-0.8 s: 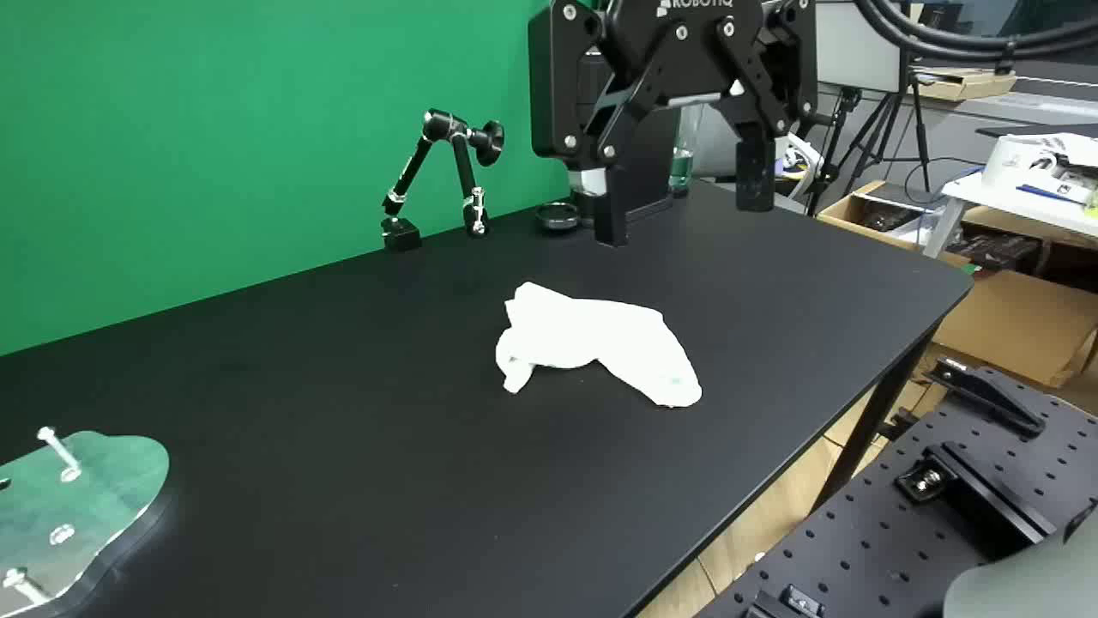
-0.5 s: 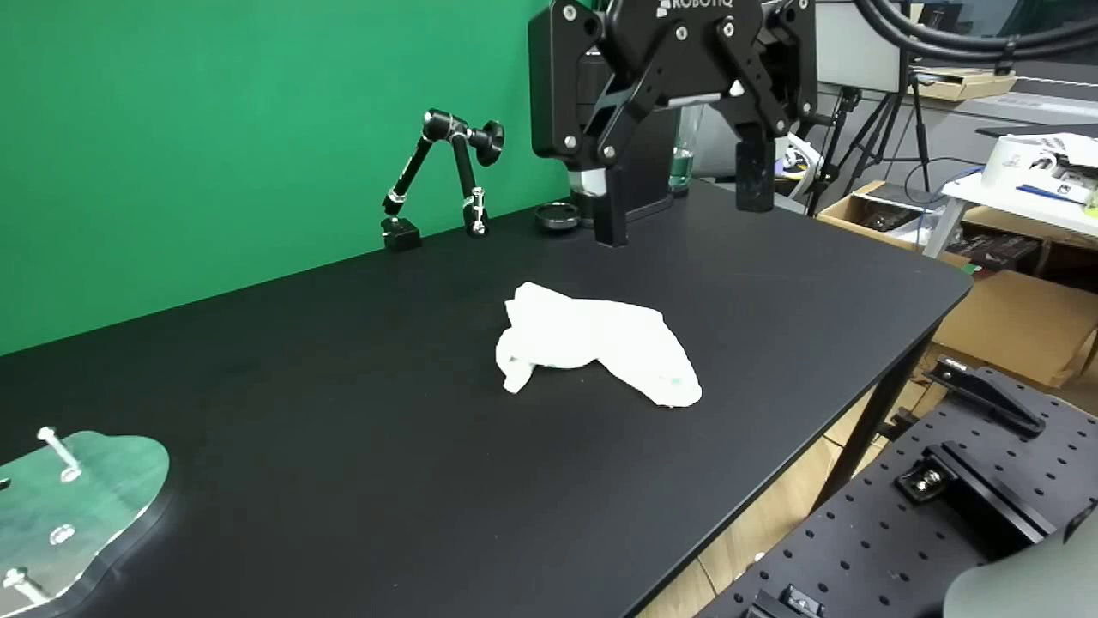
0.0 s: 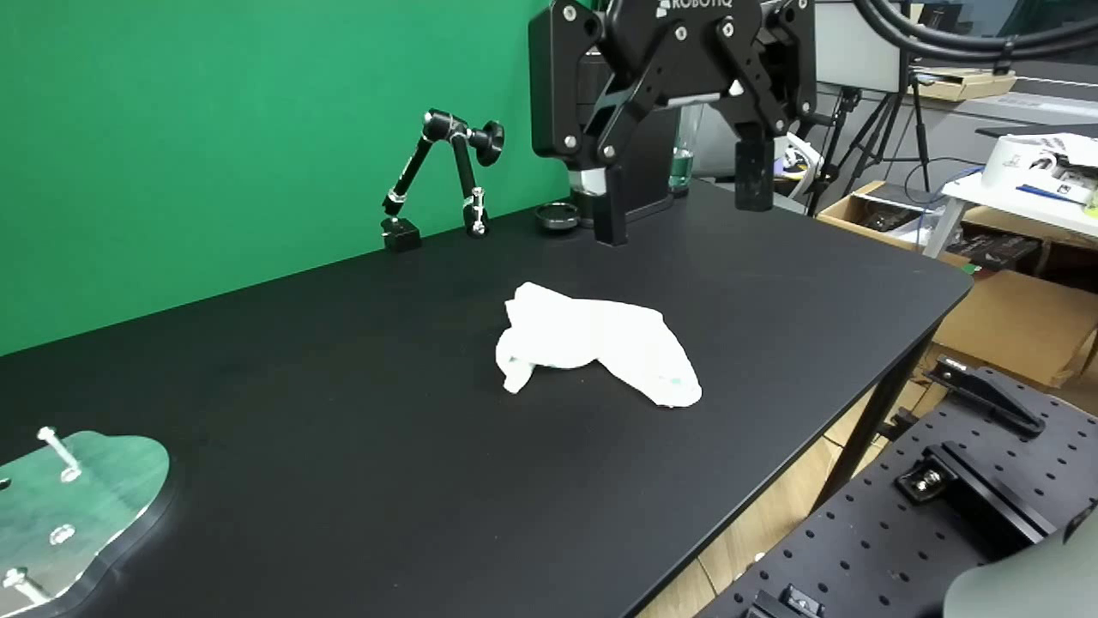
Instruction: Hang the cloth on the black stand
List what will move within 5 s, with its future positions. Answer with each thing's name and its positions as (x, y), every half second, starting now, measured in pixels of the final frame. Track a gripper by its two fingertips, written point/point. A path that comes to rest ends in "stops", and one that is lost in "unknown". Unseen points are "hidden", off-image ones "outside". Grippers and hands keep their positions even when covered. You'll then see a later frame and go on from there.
black two-finger gripper: (611, 240)/(755, 206) (657, 174)/(757, 135) (659, 184)/(733, 144) (657, 199)/(708, 158) (660, 221)/(690, 182) (669, 249)/(686, 214) (655, 275)/(671, 238) (634, 307)/(651, 270) (618, 316)/(630, 290) (605, 315)/(610, 303) (588, 293)/(592, 288)

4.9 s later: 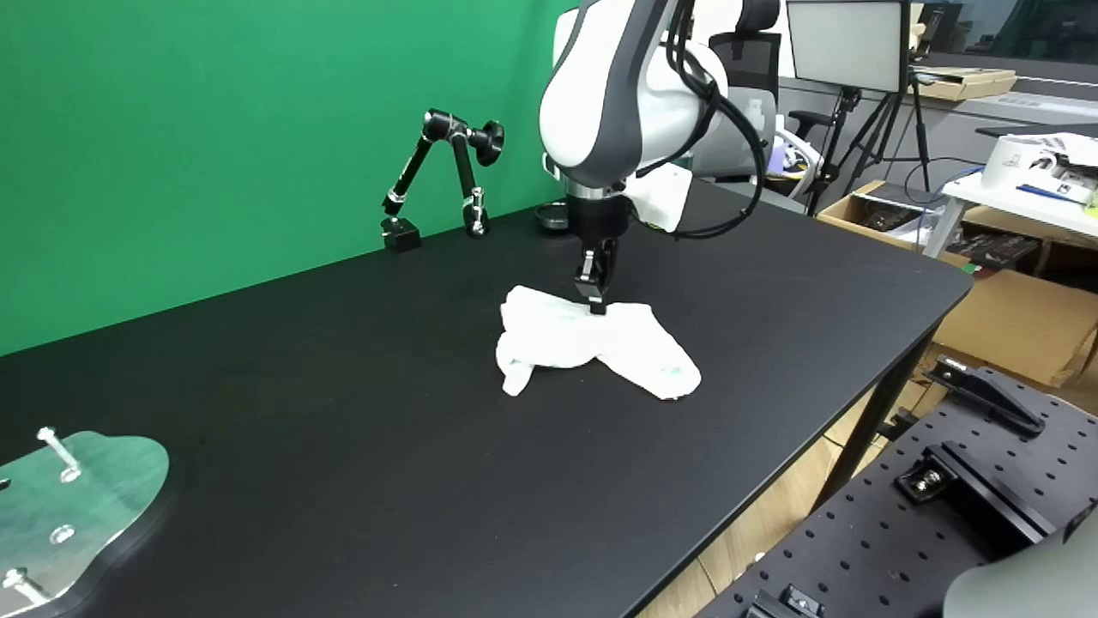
white cloth: (599, 340) (569, 296) (540, 253) (512, 212) (490, 184) (476, 178) (476, 205) (473, 215) stops
black two-finger gripper: (597, 312)/(600, 307) (565, 238)/(570, 233) (532, 163)/(539, 159) (501, 97)/(510, 93) (475, 65)/(484, 62) (450, 65)/(459, 62) (417, 124)/(426, 121) (395, 169)/(404, 164) (402, 181)/(427, 171) (386, 180)/(432, 164) (375, 184)/(424, 166)

